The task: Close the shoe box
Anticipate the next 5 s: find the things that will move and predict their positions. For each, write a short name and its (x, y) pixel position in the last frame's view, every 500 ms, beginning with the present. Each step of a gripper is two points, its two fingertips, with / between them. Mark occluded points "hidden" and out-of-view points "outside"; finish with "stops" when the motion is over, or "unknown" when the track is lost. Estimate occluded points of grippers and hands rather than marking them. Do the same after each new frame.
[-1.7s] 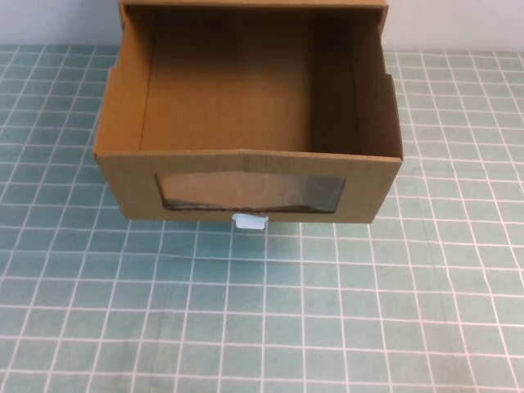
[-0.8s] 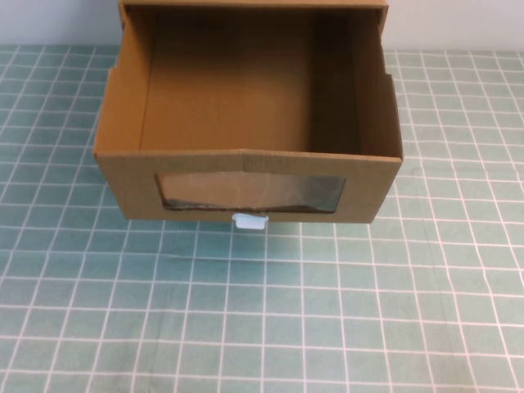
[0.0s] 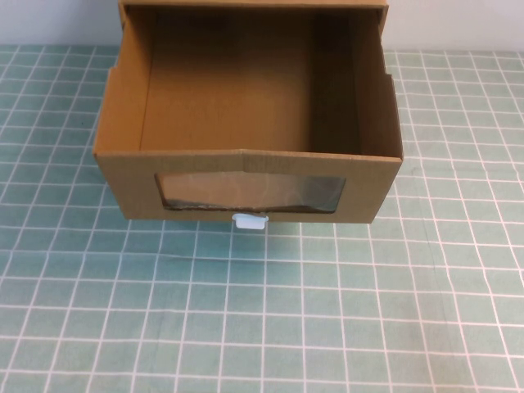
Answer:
brown cardboard shoe box drawer: (249, 113) (249, 113) (249, 113) (249, 113) (249, 113) (249, 113) (249, 113) (249, 113) (249, 109) (251, 87) (252, 79)
robot's right gripper: outside outside outside outside outside (379, 127)/(379, 127) (224, 210)/(224, 210) (198, 291)/(198, 291) (202, 251)/(202, 251) (213, 187)/(213, 187) (210, 196)/(210, 196)

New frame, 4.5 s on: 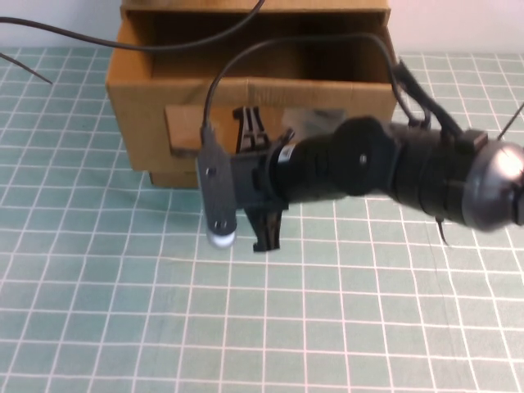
brown cardboard shoe box drawer: (251, 87) (252, 79) (252, 79) (256, 68) (256, 63) (255, 59) (253, 55) (250, 54) stops
robot's right gripper: (213, 187)/(213, 187) (210, 196)/(210, 196) (201, 147)/(201, 147) (225, 108)/(225, 108) (230, 96)/(230, 96) (220, 69)/(220, 69) (241, 44)/(241, 44) (243, 42)/(243, 42) outside outside outside

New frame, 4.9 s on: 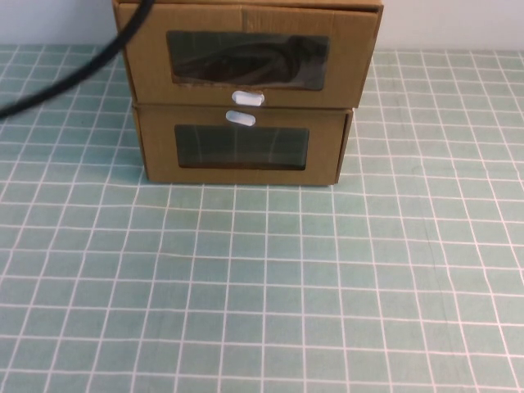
robot's right gripper: outside outside outside outside (455, 225)/(455, 225) outside outside outside stops

